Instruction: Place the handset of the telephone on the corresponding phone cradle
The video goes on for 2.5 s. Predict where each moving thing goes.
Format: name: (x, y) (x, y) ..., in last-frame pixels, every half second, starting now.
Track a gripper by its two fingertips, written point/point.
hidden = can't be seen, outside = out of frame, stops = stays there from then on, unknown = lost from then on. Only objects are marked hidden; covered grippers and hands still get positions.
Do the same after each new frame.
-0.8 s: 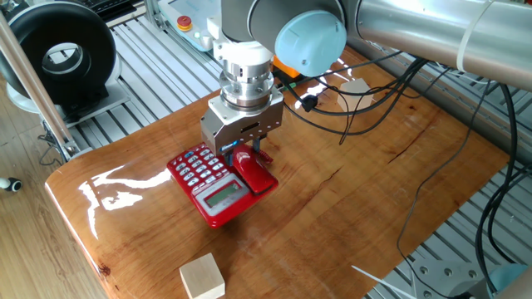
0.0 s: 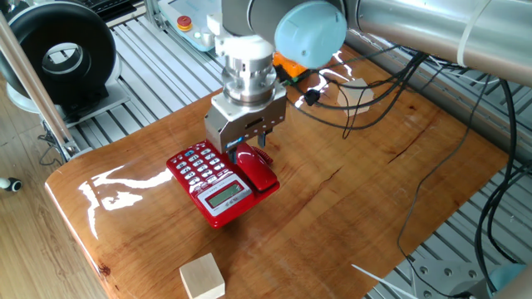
gripper: (235, 158)/(262, 145) (246, 136)/(264, 128) (247, 117)/(266, 109) (252, 107)/(271, 99) (255, 104)/(273, 96) (255, 104)/(273, 95)

